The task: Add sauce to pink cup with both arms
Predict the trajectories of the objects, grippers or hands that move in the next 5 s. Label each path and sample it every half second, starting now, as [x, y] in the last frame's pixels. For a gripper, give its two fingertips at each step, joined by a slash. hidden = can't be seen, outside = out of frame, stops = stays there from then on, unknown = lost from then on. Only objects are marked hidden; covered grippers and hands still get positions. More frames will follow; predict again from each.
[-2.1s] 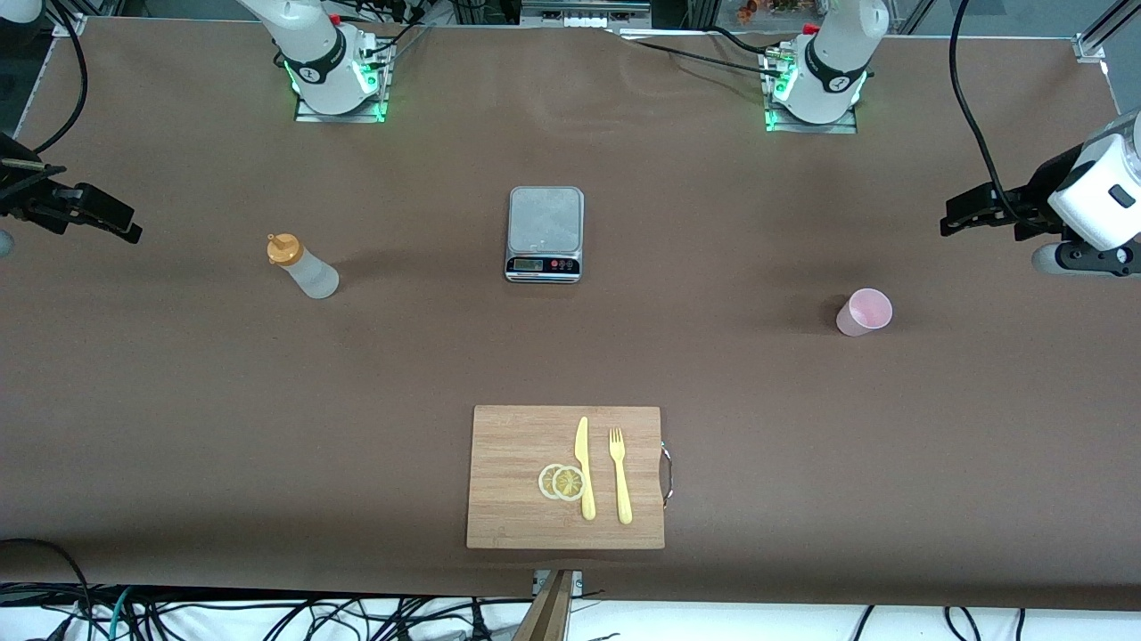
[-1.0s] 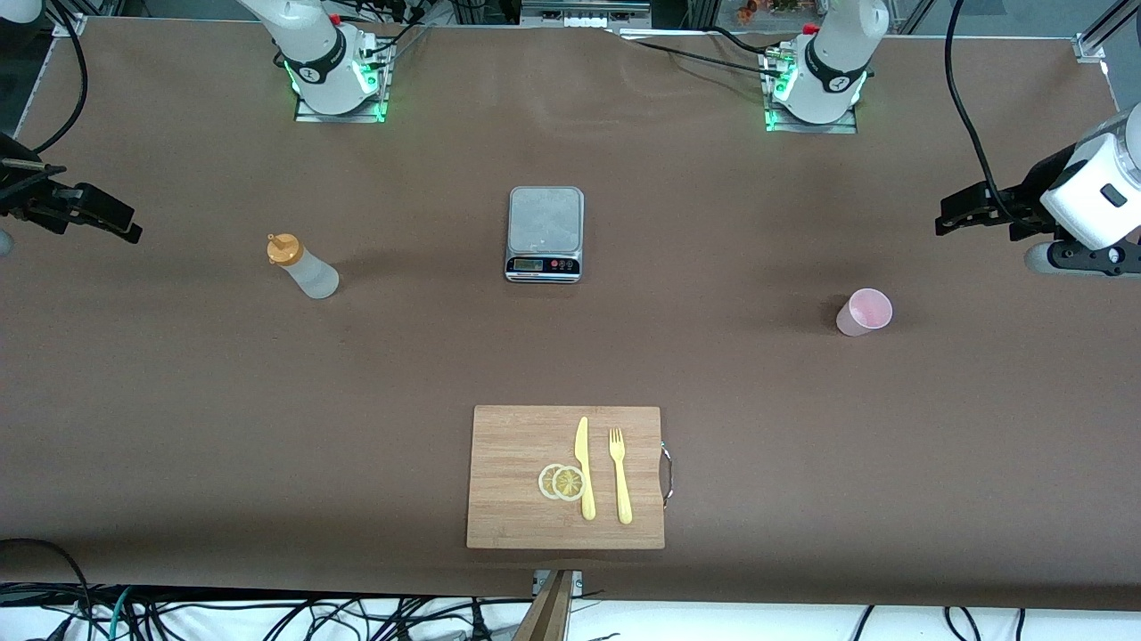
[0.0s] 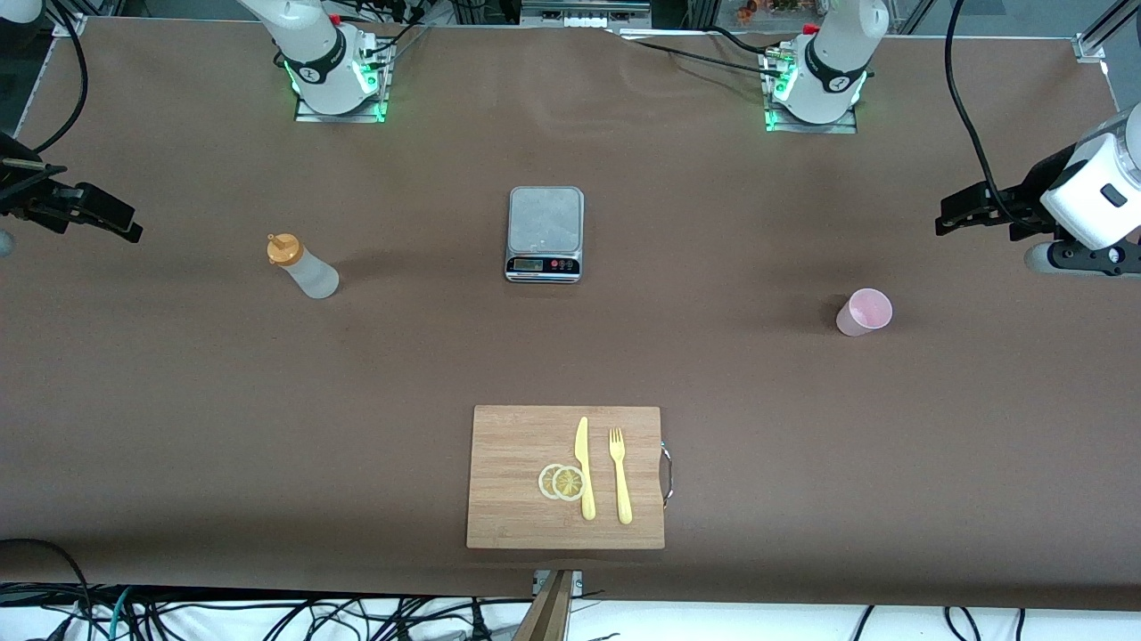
pink cup: [863, 312] [863, 312] [863, 312] [863, 312] [863, 312] [863, 312] [863, 312] [843, 316] [821, 322] [804, 326] hidden
robot's left gripper: [940, 227]/[1008, 232] [945, 231]/[1013, 235] [944, 237]/[1011, 240] [933, 293]/[993, 296] [902, 310]/[953, 317] [877, 310]/[925, 316] [873, 313]/[918, 318] [874, 317]/[903, 320] [884, 325]/[886, 325] [781, 321]/[783, 321] [639, 254]/[641, 255]

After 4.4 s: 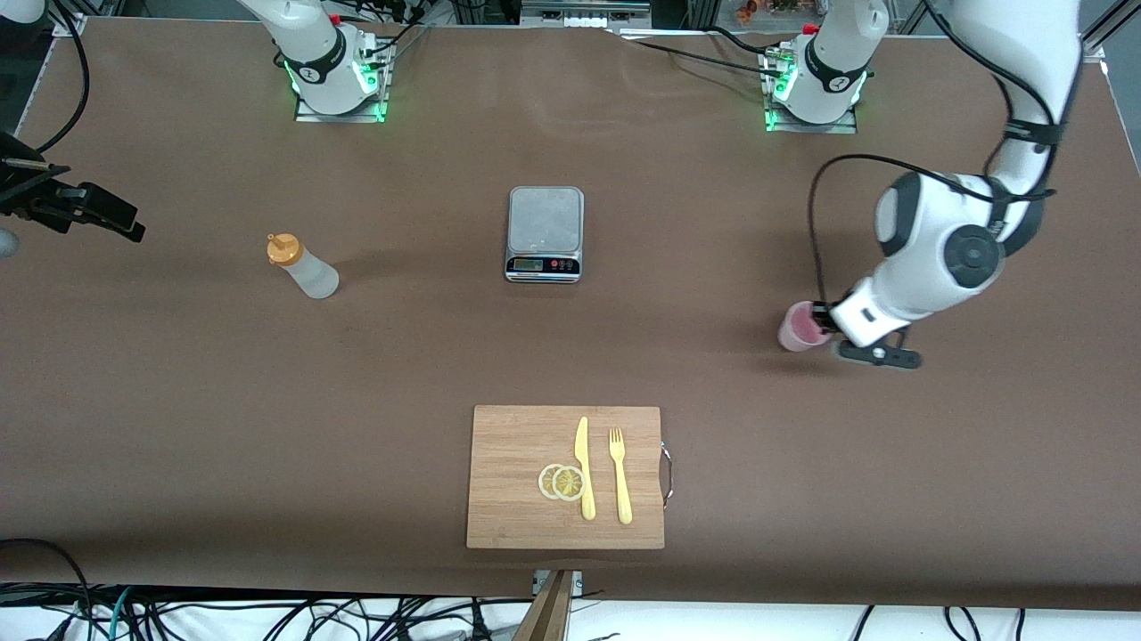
pink cup: [804, 326] hidden hidden [544, 210] stops
robot's left gripper: [822, 329]/[823, 329] [669, 274]/[671, 274] [590, 218]/[591, 219] [563, 207]/[564, 208] [557, 208]/[559, 209] [549, 213]/[581, 221] [595, 209]/[654, 216] [781, 236]/[844, 231] [943, 220]/[1011, 221] [981, 217]/[1052, 222] [976, 213]/[1047, 221]
robot's right gripper: [69, 227]/[137, 235] [70, 227]/[137, 235] [70, 227]/[137, 235] [71, 226]/[138, 234] [85, 233]/[153, 230] [131, 271]/[176, 236] [185, 285]/[199, 234] [241, 297]/[241, 247] [289, 297]/[284, 251] [313, 292]/[304, 248] [329, 290]/[318, 250]

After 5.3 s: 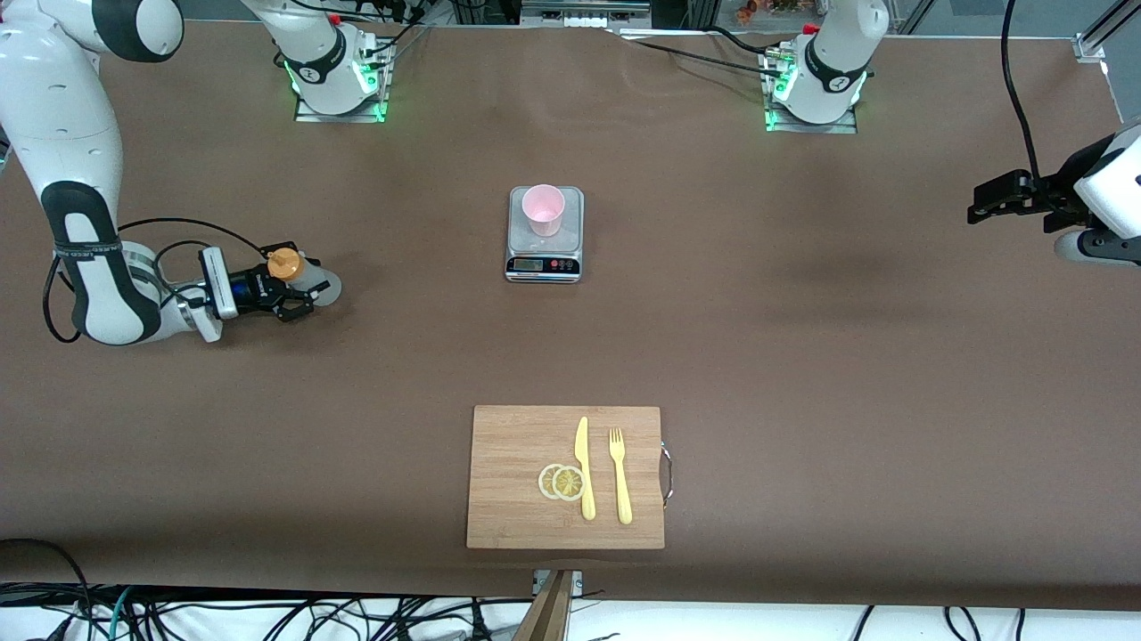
sauce bottle with orange cap: [305, 278] [329, 275] [352, 272] [389, 259] [434, 235] [451, 223] [460, 218] [468, 216] [475, 213] [461, 229] [429, 259]
robot's right gripper: [332, 282]/[326, 259] [340, 288]/[331, 270] [351, 273]/[343, 255] [396, 258]/[392, 240] [435, 237]/[433, 217] [444, 233]/[442, 214] [451, 234]/[450, 215] [455, 234]/[454, 216] [458, 224]/[457, 205] [452, 236]/[450, 217] [456, 260]/[453, 241]

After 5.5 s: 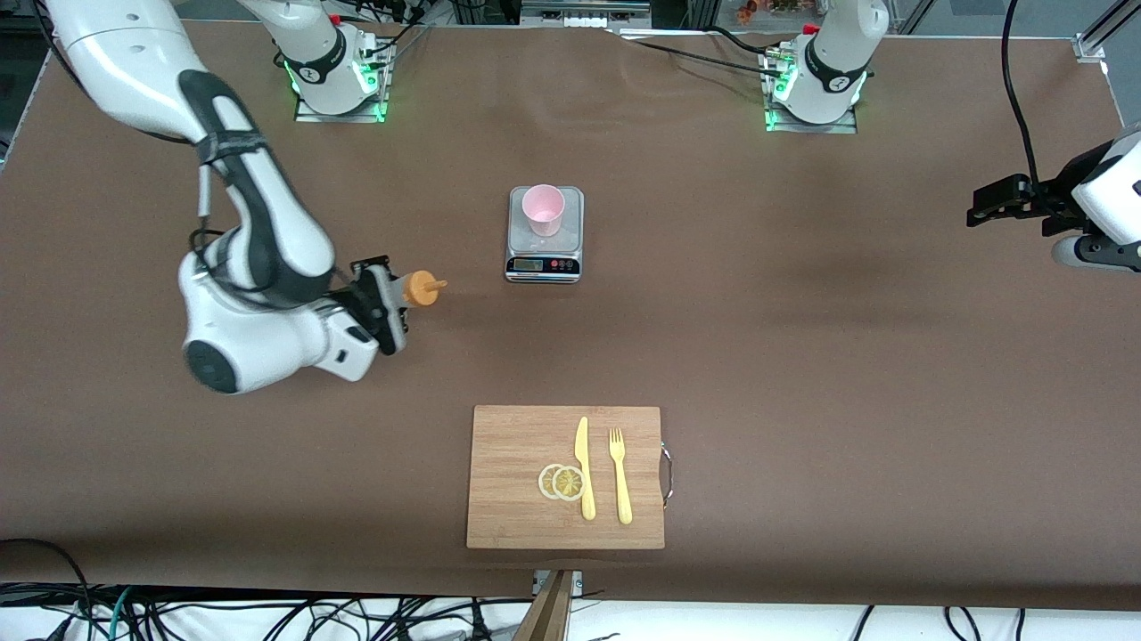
sauce bottle with orange cap: [396, 292] [351, 299] [315, 287] [311, 283] stops
robot's right gripper: [411, 299]/[406, 280] [375, 307]/[369, 288] [341, 287]/[336, 270] [334, 284]/[328, 266] [326, 299]/[314, 256] [276, 296]/[261, 251] [202, 298]/[197, 244] [171, 286]/[193, 234] [156, 269]/[209, 240] [138, 248]/[203, 242] [96, 227]/[164, 233]

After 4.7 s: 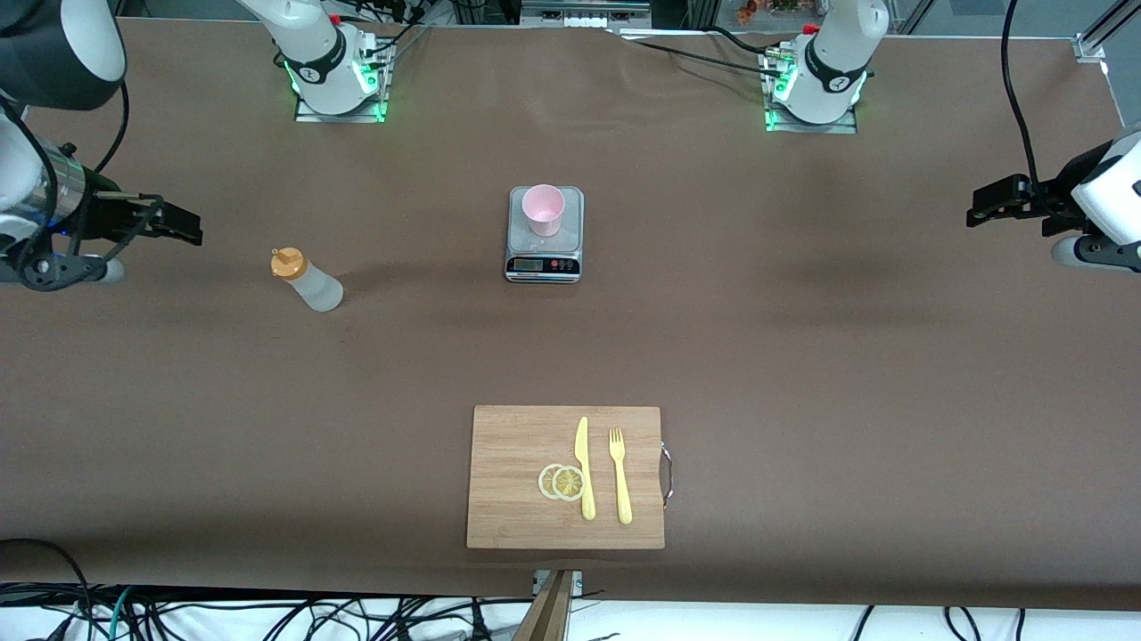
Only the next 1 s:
robot's right gripper: [130, 239]/[196, 239] [82, 225]/[147, 232] [68, 230]/[134, 239]

